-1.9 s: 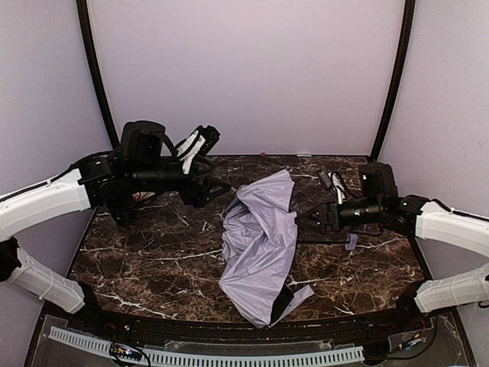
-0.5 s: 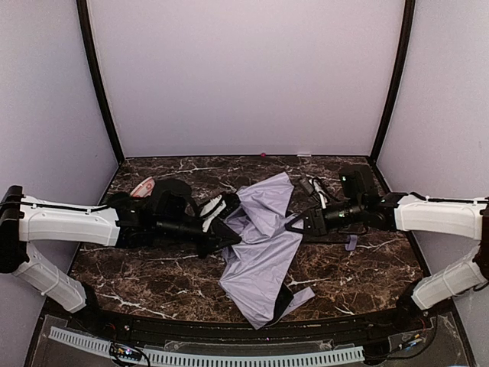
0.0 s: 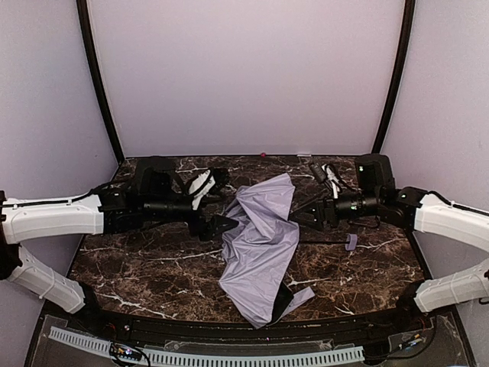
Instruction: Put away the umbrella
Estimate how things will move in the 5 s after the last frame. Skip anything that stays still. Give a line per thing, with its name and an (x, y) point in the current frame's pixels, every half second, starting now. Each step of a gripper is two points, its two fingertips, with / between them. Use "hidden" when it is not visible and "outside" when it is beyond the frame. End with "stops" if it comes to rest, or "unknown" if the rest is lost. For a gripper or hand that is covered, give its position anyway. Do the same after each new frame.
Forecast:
lavender umbrella: (264, 248) (266, 248) (269, 248) (265, 257) (273, 260) (271, 256) (272, 257) (273, 258) (271, 256) (266, 253) (262, 249)
robot's left gripper: (227, 198)/(237, 223) (248, 195)/(249, 197) (252, 198)/(252, 199) (239, 206)/(240, 207) (236, 229)/(236, 229) (215, 181)/(229, 196) (263, 222)/(262, 256) (278, 264)/(278, 265) (259, 198)/(259, 198) (241, 213)/(241, 213) (238, 201)/(246, 212)
robot's right gripper: (290, 217)/(299, 208) (280, 200)/(280, 200) (286, 190)/(286, 190) (272, 205)/(277, 202) (276, 217)/(284, 204) (293, 249)/(302, 233) (301, 222)/(319, 211) (297, 221)/(318, 214) (290, 236)/(306, 227) (293, 233)/(309, 224) (290, 230)/(307, 219)

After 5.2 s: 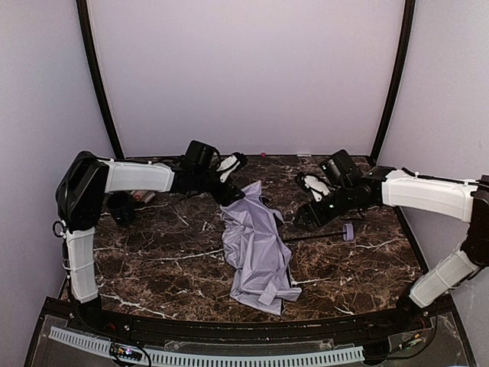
lavender umbrella: (260, 248) (257, 243) (257, 243) (257, 243) (257, 243) (257, 243) (262, 237) (268, 231) (271, 229) (274, 226) (274, 226)
robot's left gripper: (231, 181)/(243, 195) (210, 163)/(228, 184) (224, 232)/(229, 243) (219, 240)/(225, 252) (239, 247)/(240, 272) (250, 273)/(241, 303) (248, 276)/(241, 298) (245, 275)/(245, 277) (248, 248)/(248, 261) (233, 252)/(233, 280) (262, 237)/(264, 265)
robot's right gripper: (295, 223)/(312, 214) (296, 220)/(312, 211) (296, 218)/(307, 213) (302, 226)/(313, 220) (286, 254)/(303, 245) (283, 260)/(284, 260) (285, 240)/(285, 240) (287, 231)/(287, 231) (278, 242)/(278, 242) (266, 261)/(272, 255) (311, 207)/(328, 194)

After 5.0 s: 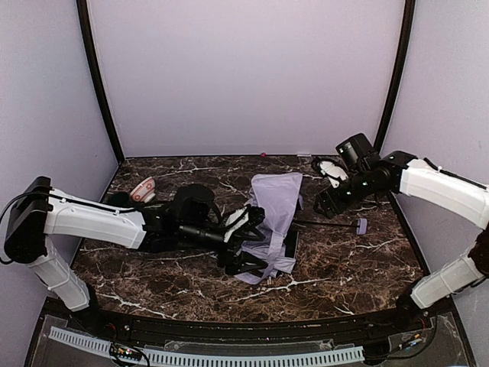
lavender umbrella: (274, 226) (274, 226) (274, 226) (274, 226) (274, 221) (274, 193) (270, 163) (258, 188) (245, 219) (238, 250) (235, 274)
robot's left gripper: (264, 238)/(266, 265) (272, 256)/(276, 275) (265, 253)/(268, 273) (272, 247)/(277, 266) (279, 257)/(279, 257) (263, 253)/(263, 253) (233, 233)/(233, 233) (230, 203)/(230, 203) (247, 184)/(248, 185) (243, 197)/(244, 202) (223, 156)/(235, 180)
robot's right gripper: (314, 209)/(331, 197) (319, 237)/(332, 222) (315, 233)/(324, 222) (316, 225)/(330, 208) (317, 227)/(319, 224) (314, 203)/(315, 202) (320, 187)/(320, 187) (304, 228)/(304, 227) (292, 260)/(292, 259) (289, 288)/(289, 287) (291, 291)/(291, 290)

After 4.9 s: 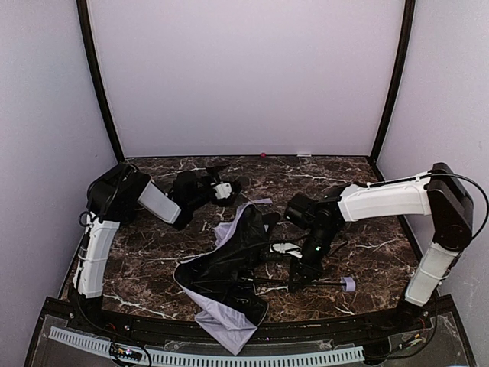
lavender umbrella: (235, 274) (237, 273) (236, 259) (236, 258) (247, 259) (259, 259) (269, 259) stops
robot's left gripper: (229, 165)/(239, 190) (211, 152)/(226, 173) (208, 153)/(224, 176) (195, 203)/(210, 222) (206, 240)/(206, 241) (270, 230)/(271, 230) (258, 205)/(270, 230) (214, 211)/(222, 227) (225, 249)/(235, 277) (231, 248)/(237, 265) (240, 252)/(240, 252)
robot's right gripper: (290, 291)/(290, 290) (292, 288)/(292, 287) (286, 271)/(288, 260) (279, 233)/(287, 222) (255, 226)/(260, 224) (247, 234)/(250, 233) (258, 204)/(268, 202) (271, 206)/(277, 202) (232, 233)/(248, 224) (233, 246)/(249, 234) (245, 272)/(255, 254)

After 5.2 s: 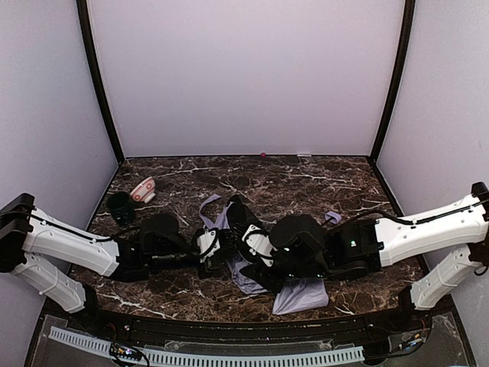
lavender umbrella: (269, 259) (269, 259) (269, 259) (269, 259) (269, 258) (270, 257) (271, 249) (267, 265) (266, 270) (265, 271) (264, 266)
robot's left gripper: (241, 251)/(241, 251) (238, 254)/(238, 255) (241, 247)/(241, 248) (242, 249)/(242, 250) (238, 235)/(245, 259) (248, 250)/(253, 277) (250, 268)/(250, 268) (240, 271)/(240, 271) (239, 273)/(239, 273) (239, 273)/(239, 273) (238, 260)/(238, 275)
robot's right gripper: (242, 271)/(251, 256) (245, 262)/(254, 250) (243, 268)/(253, 249) (244, 264)/(250, 251) (251, 248)/(251, 248) (256, 227)/(256, 227) (286, 201)/(286, 201) (291, 226)/(291, 226) (300, 212)/(311, 209) (267, 256)/(272, 249) (259, 254)/(263, 251)

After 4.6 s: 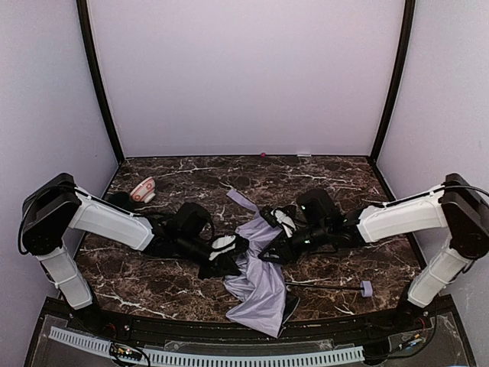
lavender umbrella: (264, 270) (263, 264) (263, 261) (263, 258) (267, 255) (263, 246) (262, 244) (260, 238) (258, 235) stops
robot's left gripper: (239, 272)/(239, 272) (233, 246)/(234, 270) (258, 276)/(245, 311) (260, 272)/(260, 273) (254, 242)/(254, 243) (249, 251)/(249, 252) (246, 250)/(246, 250) (242, 243)/(244, 253) (239, 213)/(246, 237) (262, 265)/(259, 286) (267, 244)/(269, 263)
robot's right gripper: (260, 257)/(265, 251) (257, 254)/(261, 251) (256, 252)/(260, 249) (255, 252)/(258, 249) (254, 249)/(256, 245) (259, 228)/(263, 224) (274, 239)/(279, 222) (287, 251)/(295, 243) (282, 250)/(283, 249) (279, 248)/(279, 248) (278, 250)/(278, 250)

